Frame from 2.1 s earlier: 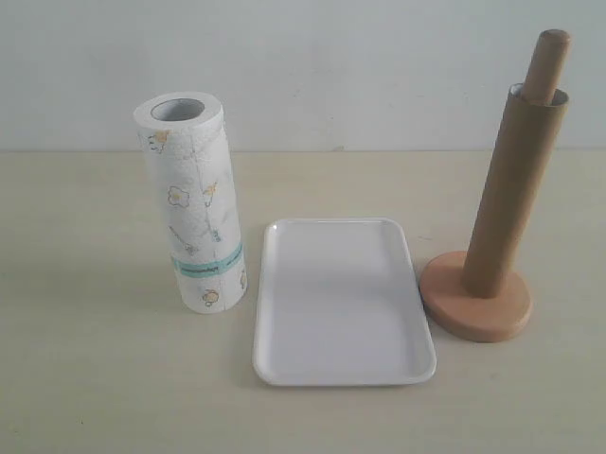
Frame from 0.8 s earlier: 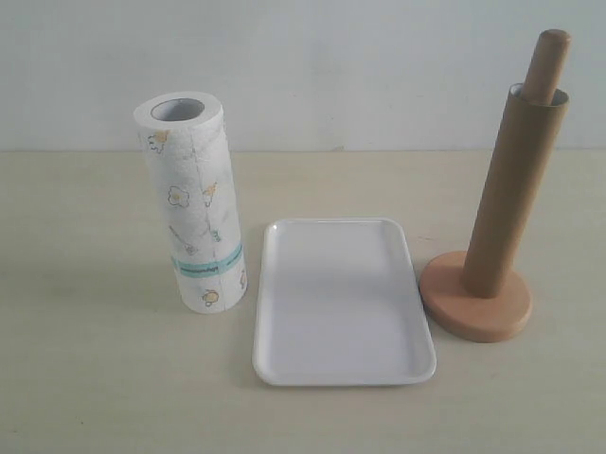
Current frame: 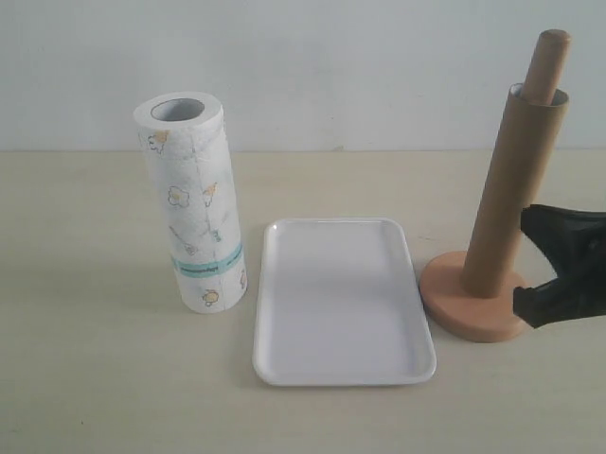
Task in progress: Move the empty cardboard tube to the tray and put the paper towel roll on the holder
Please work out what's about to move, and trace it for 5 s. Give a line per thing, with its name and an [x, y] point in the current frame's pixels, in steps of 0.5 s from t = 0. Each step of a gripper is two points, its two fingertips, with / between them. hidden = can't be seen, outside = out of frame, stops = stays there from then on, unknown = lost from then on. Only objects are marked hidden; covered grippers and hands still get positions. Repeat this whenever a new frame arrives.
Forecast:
brown cardboard tube: [511, 192] [511, 192] [511, 192] [509, 192] [507, 192] [517, 171] [534, 135] [563, 69] [577, 25] [521, 27] [423, 56]
wooden paper towel holder: [498, 218] [498, 218] [498, 218] [498, 218] [498, 218] [500, 217] [502, 216] [513, 213] stops
robot's right gripper: [531, 234]/[531, 234] [499, 241]/[580, 224] [516, 231]/[583, 222] [507, 187]/[575, 171] [479, 191]/[540, 177] [485, 182]/[535, 170] [510, 124]/[566, 109] [553, 27]/outside outside outside outside

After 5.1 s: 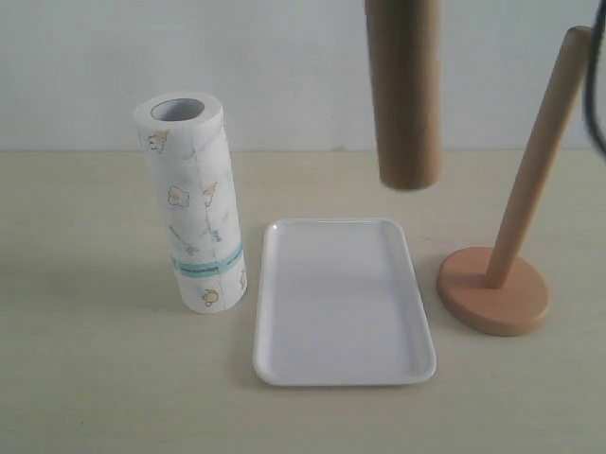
brown cardboard tube: [403, 61] [363, 200] [354, 283] [359, 299] [356, 307] [353, 311] [350, 315] [340, 317] stops
robot's right gripper: outside [317, 210]/[368, 205] [313, 252]/[359, 246] [326, 245]/[376, 246] [333, 243]/[378, 245] [366, 212]/[366, 212] [519, 244]/[519, 244] outside outside outside outside

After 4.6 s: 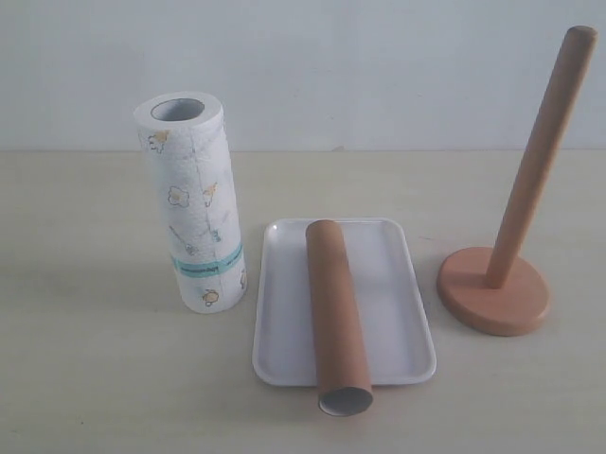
robot's left gripper: outside outside outside outside outside outside [29, 213]/[55, 222] [77, 210]/[144, 240] [122, 186]/[182, 219] [170, 201]/[218, 237] [191, 178]/[240, 211]

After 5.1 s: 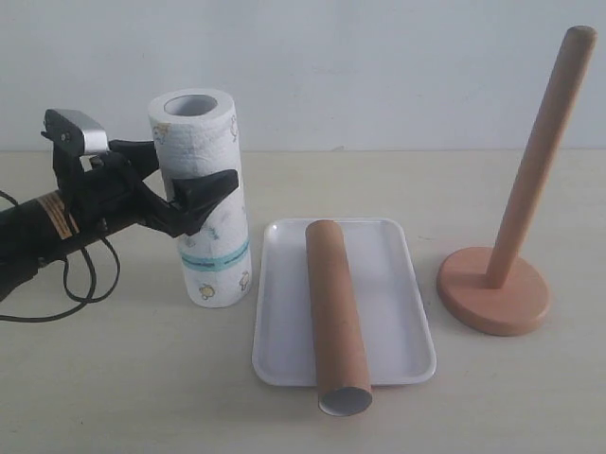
printed paper towel roll: [204, 198] [203, 196] [193, 183] [150, 121] [107, 60] [126, 51] [292, 44] [499, 10] [547, 4] [564, 4] [566, 9]
robot's left gripper: [183, 174]/[235, 201] [185, 175]/[236, 203] [193, 181]/[230, 196] [186, 176]/[223, 191] outside/[112, 3] outside outside outside stops

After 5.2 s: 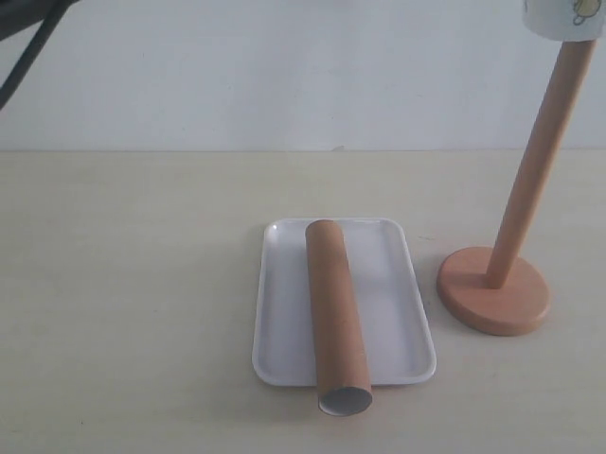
printed paper towel roll: [565, 11] [572, 19] [566, 29] [551, 45] [541, 69] [534, 100] [516, 135] [508, 165] [503, 191] [506, 198] [508, 201]
wooden paper towel holder: [515, 212] [515, 212] [514, 212] [509, 209] [504, 206] [504, 205] [507, 219] [502, 220] stops
robot's left gripper: outside outside outside outside outside [538, 32]/outside [504, 93]/[578, 105] [501, 139]/[570, 158] [496, 151]/[565, 173] [509, 120]/[598, 147] outside

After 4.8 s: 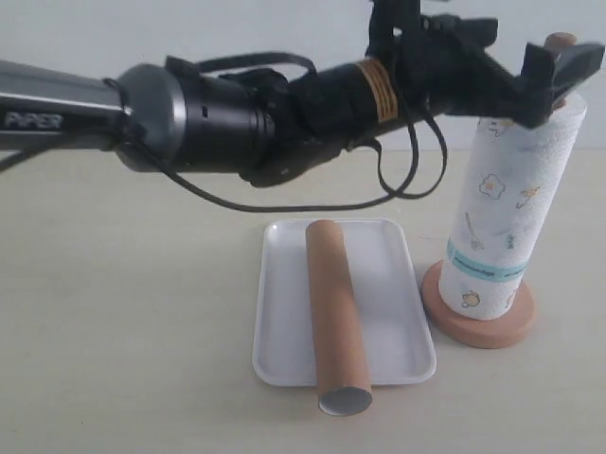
robot's left gripper: [502, 29]/[604, 47] outside outside stops

